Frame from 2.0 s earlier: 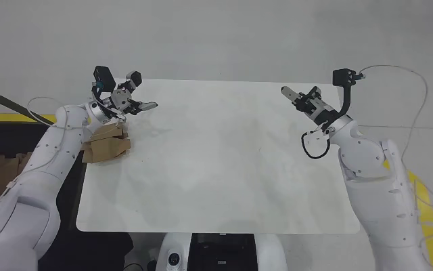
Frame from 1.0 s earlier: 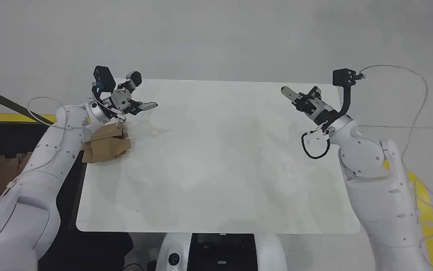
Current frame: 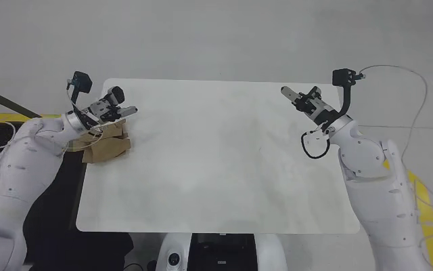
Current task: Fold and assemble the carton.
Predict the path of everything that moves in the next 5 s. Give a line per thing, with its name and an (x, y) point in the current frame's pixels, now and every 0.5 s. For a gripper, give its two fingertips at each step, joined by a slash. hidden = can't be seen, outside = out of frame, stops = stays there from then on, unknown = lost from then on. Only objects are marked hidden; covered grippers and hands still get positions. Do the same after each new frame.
robot's left gripper: (123, 91)/(137, 110) (114, 104)/(122, 119) (113, 104)/(118, 118) (115, 110)/(119, 116) (94, 119)/(91, 112) (74, 124)/(71, 111) (60, 127)/(58, 108) (50, 133)/(54, 110) (50, 148)/(63, 126) (59, 153)/(75, 131) (68, 147)/(75, 137)

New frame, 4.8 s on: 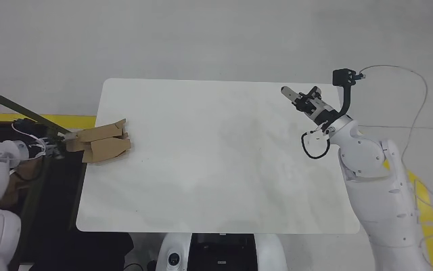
brown cardboard carton: (102, 141) (100, 130) (97, 119) (103, 109) (122, 99) (141, 90) (166, 98) (191, 105) (208, 121) (215, 125) (216, 127)
robot's left gripper: (63, 151)/(77, 134) (70, 140)/(71, 140) (60, 121)/(60, 121) (60, 99)/(60, 99) (74, 81)/(74, 81) (112, 73)/(112, 73) (139, 70)/(139, 70) (166, 84)/(166, 84) (188, 101)/(188, 101) (196, 106)/(196, 106) (196, 106)/(196, 106)

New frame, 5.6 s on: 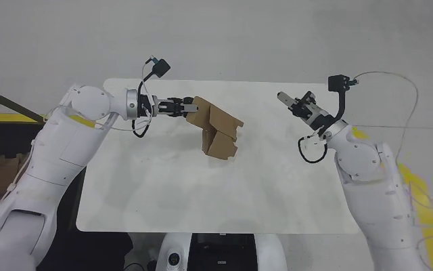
brown cardboard carton: (216, 128) (228, 128) (228, 121) (230, 123) (231, 124) (231, 124) (231, 124) (231, 124) (230, 123) (233, 120) (239, 111)
robot's left gripper: (199, 108)/(199, 108) (208, 105)/(208, 105) (208, 98)/(208, 98) (210, 99)/(210, 99) (211, 99)/(211, 99) (207, 98)/(207, 98) (203, 99)/(203, 99) (203, 96)/(203, 96) (200, 95)/(201, 95) (190, 89)/(190, 86) (187, 94)/(191, 97)
robot's right gripper: (278, 95)/(299, 95) (255, 120)/(267, 113) (259, 120)/(265, 114) (256, 125)/(258, 119) (257, 123)/(255, 120) (261, 123)/(256, 119) (260, 123)/(255, 120) (254, 127)/(252, 124) (253, 126)/(252, 125) (255, 121)/(255, 121) (259, 109)/(259, 109)

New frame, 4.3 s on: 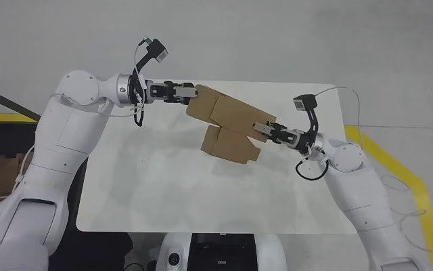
brown cardboard carton: (230, 123) (236, 115) (243, 106) (249, 98) (249, 94) (247, 91) (243, 90) (240, 88) (237, 85) (235, 96) (227, 121)
robot's left gripper: (195, 94)/(196, 93) (183, 85)/(183, 83) (189, 102)/(197, 107) (191, 104)/(199, 111) (196, 102)/(207, 103) (211, 104)/(224, 99) (221, 102)/(232, 94) (227, 97)/(232, 93) (228, 92)/(228, 92) (223, 93)/(223, 93) (215, 124)/(215, 124)
robot's right gripper: (253, 125)/(253, 125) (257, 111)/(257, 111) (268, 105)/(268, 105) (268, 106)/(268, 106) (270, 102)/(270, 102) (267, 102)/(267, 102) (262, 102)/(261, 103) (257, 102)/(257, 102) (267, 92)/(262, 111) (287, 88)/(279, 110) (281, 106)/(276, 117)

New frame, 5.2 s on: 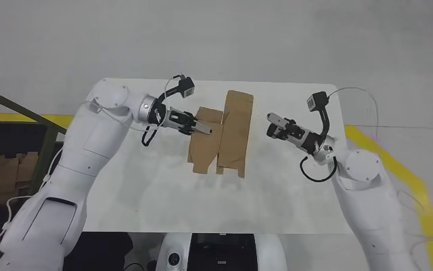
brown cardboard carton: (222, 134) (226, 140) (227, 137) (228, 133) (242, 113) (253, 97) (251, 96) (248, 96) (244, 95) (238, 93) (234, 105)
robot's left gripper: (211, 133)/(212, 132) (215, 137)/(215, 136) (216, 138)/(216, 137) (215, 123)/(216, 117) (202, 100)/(200, 78) (213, 104)/(212, 80) (215, 99)/(212, 73) (219, 97)/(219, 79) (221, 90)/(221, 88) (215, 81)/(215, 81) (213, 95)/(213, 95)
robot's right gripper: (270, 115)/(267, 124) (254, 125)/(250, 132) (243, 129)/(242, 131) (245, 124)/(245, 125) (258, 105)/(258, 105) (270, 98)/(270, 99) (262, 98)/(262, 98) (261, 98)/(261, 99) (261, 98)/(261, 98) (268, 90)/(266, 105) (273, 99)/(270, 112)

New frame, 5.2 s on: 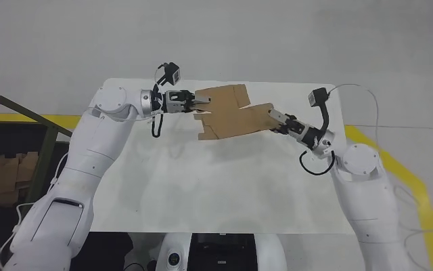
brown cardboard carton: (232, 114) (228, 129) (228, 131) (230, 134) (231, 135) (231, 135) (231, 135) (230, 134) stops
robot's left gripper: (211, 100)/(211, 100) (208, 115)/(208, 114) (207, 117)/(207, 117) (210, 120)/(210, 120) (213, 119)/(213, 119) (214, 119)/(214, 119) (214, 120)/(214, 120) (213, 120)/(213, 119) (208, 120)/(211, 113) (200, 119)/(200, 105) (201, 115)/(198, 101)
robot's right gripper: (270, 112)/(269, 119) (265, 128)/(266, 129) (259, 140)/(260, 139) (258, 146)/(253, 144) (258, 147)/(251, 145) (251, 147)/(247, 146) (247, 147)/(246, 147) (245, 146)/(245, 146) stops

